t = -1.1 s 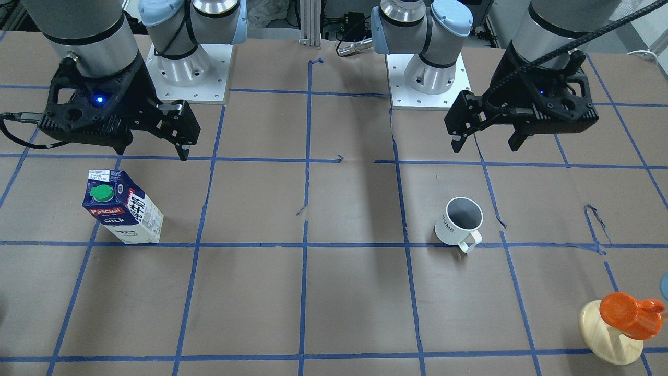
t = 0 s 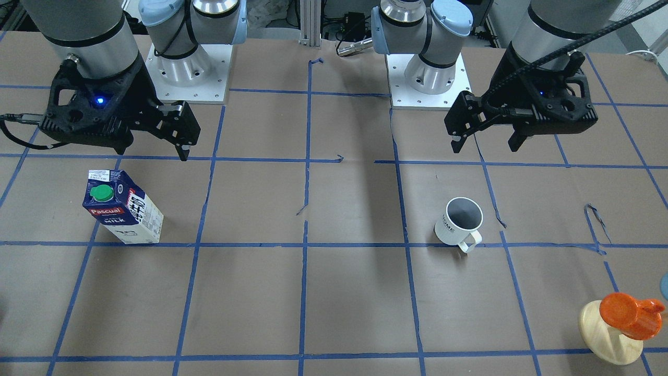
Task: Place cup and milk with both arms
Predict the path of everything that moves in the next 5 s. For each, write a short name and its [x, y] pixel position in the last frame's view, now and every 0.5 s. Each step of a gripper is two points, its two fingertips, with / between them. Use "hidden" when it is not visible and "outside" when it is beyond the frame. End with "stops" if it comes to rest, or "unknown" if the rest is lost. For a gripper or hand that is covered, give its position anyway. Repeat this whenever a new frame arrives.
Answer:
white mug: [459, 223] [459, 223] [459, 223] [459, 223] [459, 223] [459, 223] [459, 223] [445, 225] [401, 228] [358, 231] [334, 232]
robot's left gripper: [509, 147]/[457, 149] [509, 147]/[457, 148] [509, 147]/[457, 148] [535, 152]/[483, 151] [548, 183]/[504, 183] [517, 206]/[480, 207] [500, 215]/[468, 216] [481, 223]/[476, 223] [467, 225]/[465, 225] [385, 224]/[383, 224] [338, 225]/[337, 226]
robot's right gripper: [183, 154]/[125, 147] [183, 154]/[125, 148] [183, 154]/[125, 148] [179, 157]/[121, 151] [139, 171]/[83, 170] [122, 187]/[70, 187] [133, 190]/[86, 190] [131, 190]/[84, 190] [127, 192]/[81, 192] [125, 192]/[80, 191] [121, 194]/[91, 193]

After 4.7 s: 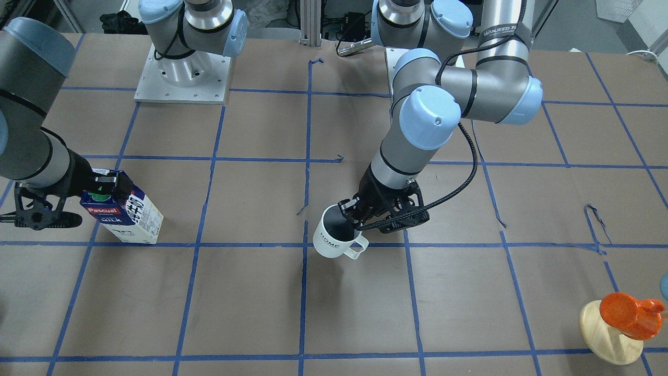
blue and white milk carton: [123, 208] [132, 212] [141, 215] [180, 216] [249, 213] [268, 213] [275, 214] stops
white mug: [338, 232] [331, 233] [324, 234] stops
robot's left gripper: [356, 224]/[355, 224] [337, 226]/[336, 227] [337, 227]/[334, 228] [359, 225]/[336, 232] [453, 205]/[409, 209] [496, 190]/[449, 192] [493, 183]/[444, 187] [500, 173]/[449, 176] [501, 166]/[449, 167] stops
robot's right gripper: [125, 193]/[84, 192] [118, 194]/[94, 193] [121, 197]/[98, 196] [186, 196]/[163, 197] [256, 189]/[234, 188] [282, 194]/[261, 192] [285, 196]/[263, 194] [291, 193]/[246, 190] [265, 163]/[213, 159] [235, 144]/[177, 142] [158, 153]/[96, 153]

